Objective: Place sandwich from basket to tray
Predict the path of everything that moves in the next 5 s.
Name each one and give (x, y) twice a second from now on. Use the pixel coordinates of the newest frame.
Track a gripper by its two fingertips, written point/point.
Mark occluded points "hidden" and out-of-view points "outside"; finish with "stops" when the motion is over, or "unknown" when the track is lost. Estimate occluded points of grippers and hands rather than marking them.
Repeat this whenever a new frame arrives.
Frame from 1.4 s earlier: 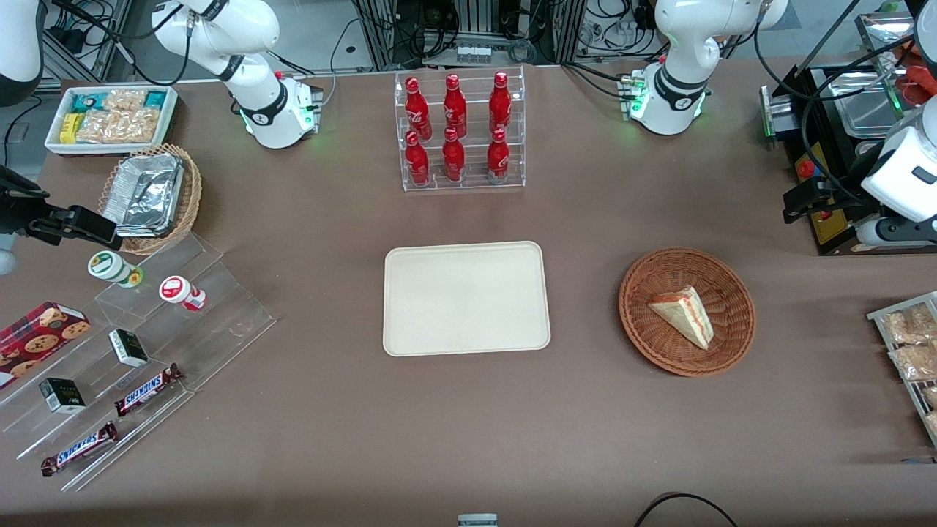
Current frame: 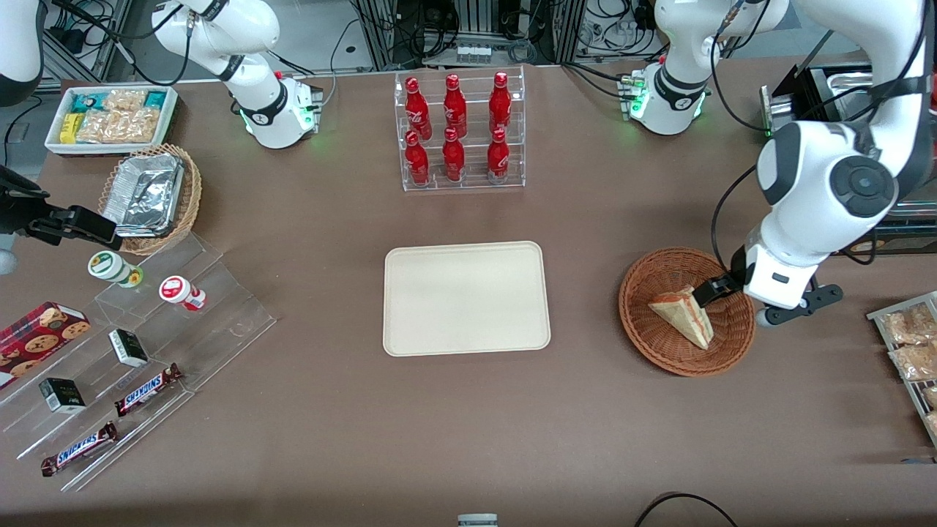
triangular sandwich: (684, 315) (684, 315) (684, 315) (684, 315) (684, 316) (698, 309) (653, 309) (570, 309) (507, 308) (477, 304) (464, 302)
gripper: (701, 303)/(743, 287) (687, 310)/(720, 288) (677, 311)/(708, 289) (672, 311)/(702, 289) (674, 309)/(691, 297) (696, 299)/(703, 295) (649, 291)/(657, 288) (560, 279)/(568, 278) (500, 280)/(508, 281) (467, 276)/(474, 277) (462, 276)/(469, 277)

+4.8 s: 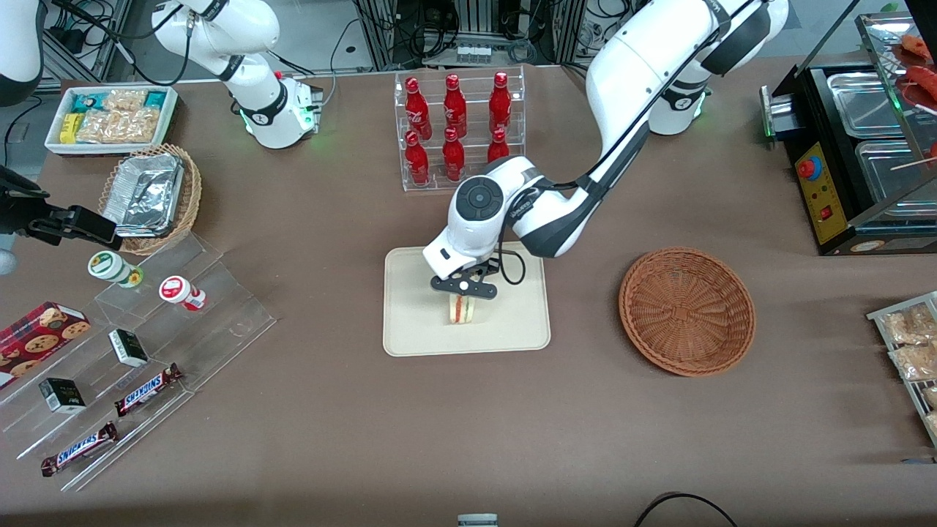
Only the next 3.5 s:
gripper: (461, 275)/(468, 276) (466, 279)/(473, 280) (459, 278)/(478, 280) (448, 280)/(488, 282) (495, 281)/(542, 275) (602, 265)/(657, 259) (694, 245)/(753, 243) (746, 218)/(808, 218)

